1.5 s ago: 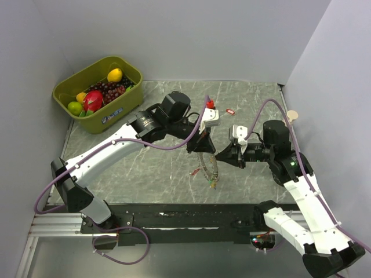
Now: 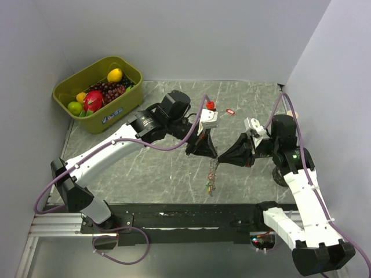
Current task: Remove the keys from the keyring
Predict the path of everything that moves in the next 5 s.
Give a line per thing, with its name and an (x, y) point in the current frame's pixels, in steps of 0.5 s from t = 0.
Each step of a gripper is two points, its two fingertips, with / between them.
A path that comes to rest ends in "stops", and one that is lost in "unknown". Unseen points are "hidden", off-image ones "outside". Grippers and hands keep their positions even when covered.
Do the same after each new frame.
robot's left gripper: (216, 156)/(216, 156) (214, 143)/(215, 149) (216, 139)/(217, 149) (217, 145)/(217, 154) (220, 153)/(220, 159) (220, 153)/(220, 158) (219, 153)/(219, 159) (219, 154)/(219, 159) (219, 154)/(218, 159) (219, 155)/(219, 158) (220, 157)/(220, 157)

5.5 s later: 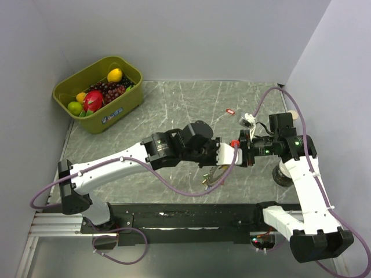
large metal keyring with colored key tags: (219, 167) (216, 166) (218, 162) (219, 159) (220, 157) (219, 156) (219, 156) (219, 155) (215, 154) (212, 153) (206, 154)
robot's left gripper: (222, 156)/(222, 156) (218, 154)/(218, 154) (220, 146)/(220, 146) (221, 137)/(221, 137) stops
robot's right gripper: (223, 162)/(223, 159) (229, 162)/(230, 154) (228, 159)/(230, 151) (228, 155)/(230, 146) (228, 145)/(230, 139) (225, 144)/(225, 144) (225, 144)/(225, 143) (224, 142)/(224, 142) (221, 143)/(221, 143) (218, 144)/(218, 144) (214, 146)/(214, 146)

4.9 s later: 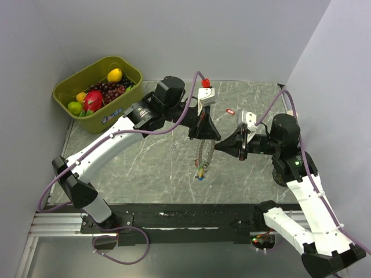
large metal keyring with colored key tags: (205, 153) (209, 155) (210, 154) (210, 154) (213, 155) (213, 153) (213, 152) (211, 152) (212, 155) (216, 160) (213, 162)
robot's left gripper: (221, 139)/(221, 139) (221, 138)/(221, 138) (220, 136)/(220, 136) (219, 135)/(219, 135) (219, 135)/(219, 135) (219, 135)/(219, 135) (219, 135)/(219, 135) (219, 135)/(219, 135) (218, 130)/(218, 134) (215, 126)/(216, 133) (216, 142)/(217, 149)
robot's right gripper: (214, 146)/(214, 146) (216, 147)/(216, 146) (224, 149)/(225, 142) (222, 144)/(222, 139) (220, 143)/(220, 139) (218, 142)/(218, 138) (216, 140)/(216, 136) (217, 138)/(217, 138) (218, 134)/(218, 134) (219, 148)/(219, 148) (218, 150)/(218, 150)

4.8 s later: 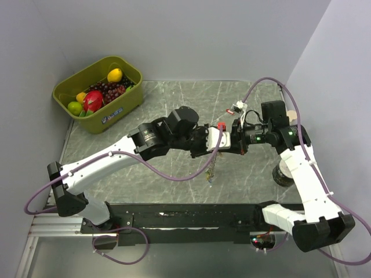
robot's left gripper: (216, 144)/(216, 150) (218, 145)/(218, 150) (219, 149)/(219, 153) (218, 150)/(218, 152) (219, 152)/(219, 152) (221, 154)/(221, 154) (222, 155)/(222, 155) (217, 152)/(217, 152) (216, 150)/(216, 150) (217, 148)/(217, 148) (218, 145)/(218, 145)
robot's right gripper: (219, 149)/(219, 149) (218, 152)/(218, 152) (219, 153)/(219, 153) (220, 154)/(220, 154) (220, 156)/(220, 156) (221, 158)/(221, 158) (223, 159)/(223, 159) (226, 157)/(228, 152) (226, 162)/(229, 156) (222, 158)/(224, 149) (219, 150)/(221, 146)

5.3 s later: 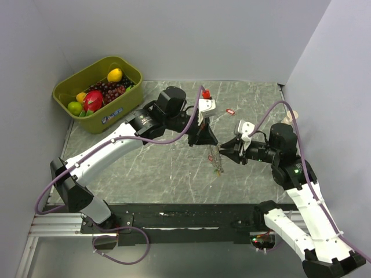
large metal keyring with colored key tags: (214, 155) (213, 158) (213, 158) (214, 159) (215, 159) (214, 158) (216, 155) (217, 157) (217, 159) (218, 161) (218, 163)
robot's left gripper: (217, 143)/(217, 143) (217, 142)/(217, 142) (217, 143)/(217, 143) (216, 143)/(216, 143) (216, 144)/(216, 144) (216, 144)/(216, 144) (213, 128)/(214, 138) (218, 137)/(218, 148) (220, 143)/(220, 152) (222, 143)/(222, 150) (223, 150)/(223, 153)
robot's right gripper: (218, 151)/(220, 146) (221, 151)/(223, 143) (221, 144)/(222, 139) (220, 148)/(220, 142) (219, 147)/(219, 143) (219, 145)/(219, 145) (223, 145)/(223, 145) (224, 150)/(224, 150) (224, 153)/(224, 153) stops

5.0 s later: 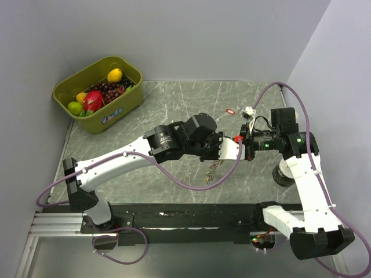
robot's left gripper: (223, 150)/(223, 153) (224, 154)/(224, 154) (223, 150)/(223, 150) (225, 149)/(225, 149) (225, 149)/(225, 149) (224, 147)/(224, 147) stops
robot's right gripper: (224, 154)/(224, 154) (225, 156)/(225, 156) (227, 160)/(229, 153) (230, 156)/(233, 148) (227, 156)/(230, 146) (227, 153)/(230, 143) (227, 151)/(227, 151) (224, 152)/(224, 152) (222, 151)/(222, 151) stops

